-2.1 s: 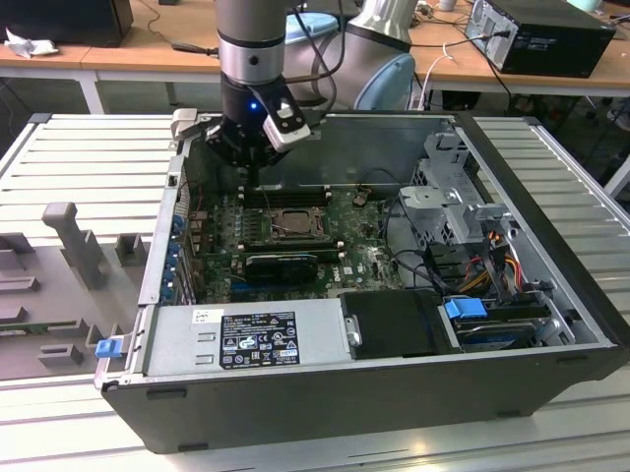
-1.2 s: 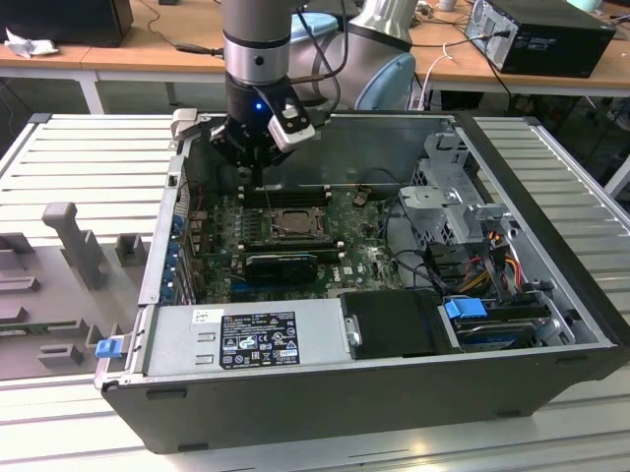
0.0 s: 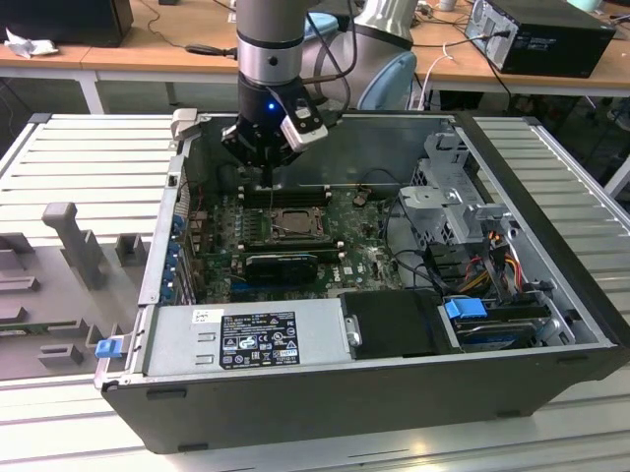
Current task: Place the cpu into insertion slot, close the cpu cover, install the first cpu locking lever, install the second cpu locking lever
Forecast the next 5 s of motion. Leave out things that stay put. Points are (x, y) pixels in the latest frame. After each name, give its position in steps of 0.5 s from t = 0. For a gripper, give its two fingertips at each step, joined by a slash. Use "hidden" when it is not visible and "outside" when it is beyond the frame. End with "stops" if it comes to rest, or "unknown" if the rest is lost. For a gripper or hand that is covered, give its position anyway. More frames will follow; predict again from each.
first metal CPU locking lever: (272, 199) (278, 199) (283, 200) (289, 200) stops
gripper: (266, 187)/(266, 187) (268, 187)/(268, 187) (273, 187)/(272, 187) (275, 186)/(275, 186) (279, 186)/(279, 186) (284, 184)/(283, 184) (288, 183)/(288, 183) (289, 188)/(288, 188) (289, 192)/(289, 192) stops

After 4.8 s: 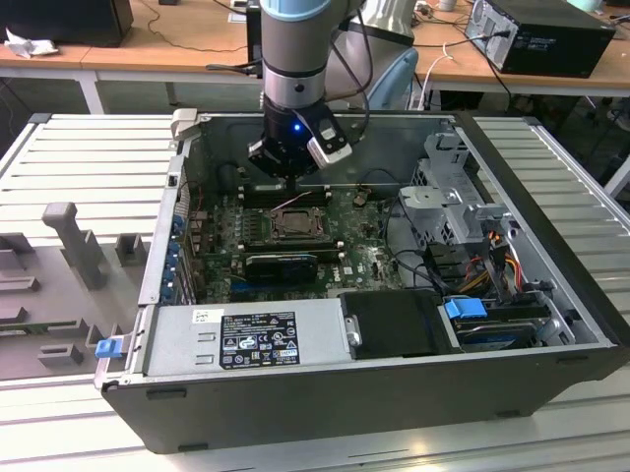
gripper: (289, 194)/(289, 194) (291, 194)/(291, 195) (294, 197)/(294, 197) (299, 198)/(298, 198) (302, 199)/(302, 199) (303, 202)/(303, 202) (303, 205)/(303, 205) stops

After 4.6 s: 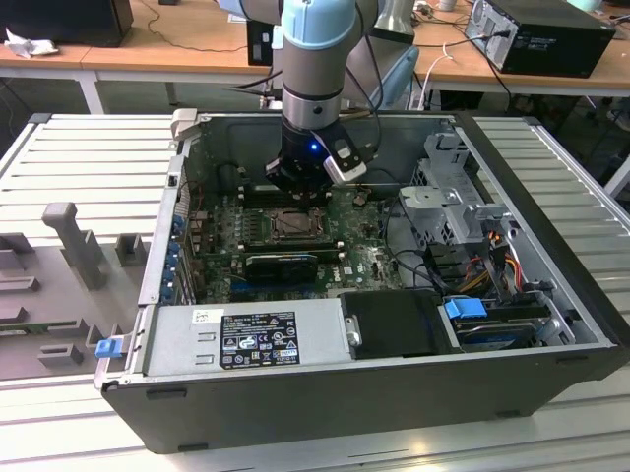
gripper: (303, 210)/(303, 210) (303, 209)/(303, 209) (303, 205)/(303, 205) (304, 198)/(304, 198) (304, 199)/(304, 200) (304, 201)/(304, 201) (305, 202)/(304, 202) (305, 201)/(304, 201) (305, 202)/(305, 202) (305, 200)/(305, 200) (306, 192)/(306, 192)

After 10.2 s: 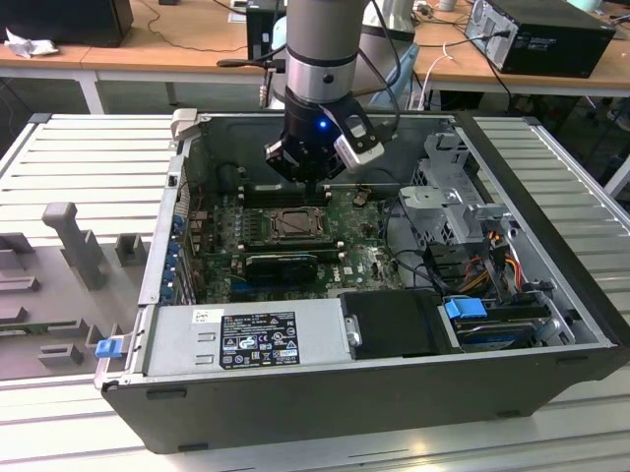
gripper: (309, 200)/(308, 200) (309, 201)/(309, 201) (310, 209)/(309, 209) (309, 220)/(309, 220) (301, 226)/(300, 226) (299, 227)/(299, 227) (293, 225)/(293, 225) (288, 227)/(288, 227) (284, 229)/(284, 230) (282, 231)/(282, 231) (280, 238)/(280, 238)

